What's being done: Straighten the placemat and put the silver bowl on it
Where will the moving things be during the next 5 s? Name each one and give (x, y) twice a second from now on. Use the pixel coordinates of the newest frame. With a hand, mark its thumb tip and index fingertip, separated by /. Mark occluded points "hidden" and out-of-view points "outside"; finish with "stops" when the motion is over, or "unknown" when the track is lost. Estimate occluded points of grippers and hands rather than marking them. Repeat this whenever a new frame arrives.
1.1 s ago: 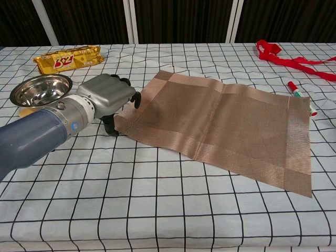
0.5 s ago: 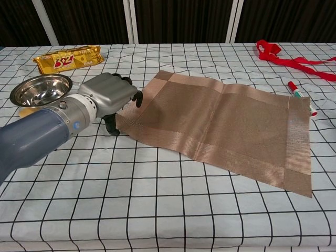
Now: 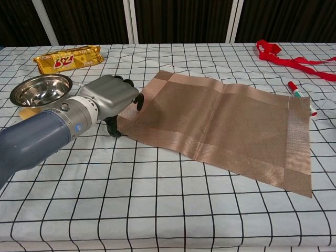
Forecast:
brown woven placemat: (219, 125) (219, 125) (219, 125) (217, 125) (215, 129) (195, 143) (182, 155) (184, 162) (182, 164) stops
five-fingered robot hand: (119, 135)/(139, 110) (122, 129)/(136, 115) (125, 129)/(133, 121) (122, 127)/(125, 123) (120, 134)/(123, 130) (93, 154)/(97, 151) (76, 181)/(81, 178) (76, 207)/(91, 194) (53, 206)/(106, 153) (33, 136)/(66, 94) (19, 114)/(41, 86)

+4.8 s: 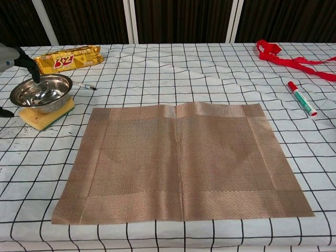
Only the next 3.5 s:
silver bowl: (41, 93) (41, 93) (39, 93) (77, 96) (129, 117) (166, 142) (175, 156) (175, 156)
five-fingered robot hand: (13, 115)/(38, 82) (30, 112)/(45, 92) (42, 111)/(38, 104) (53, 108)/(54, 104) (95, 125)/(99, 121) (130, 141)/(144, 126) (109, 134)/(138, 89) (66, 114)/(98, 51)

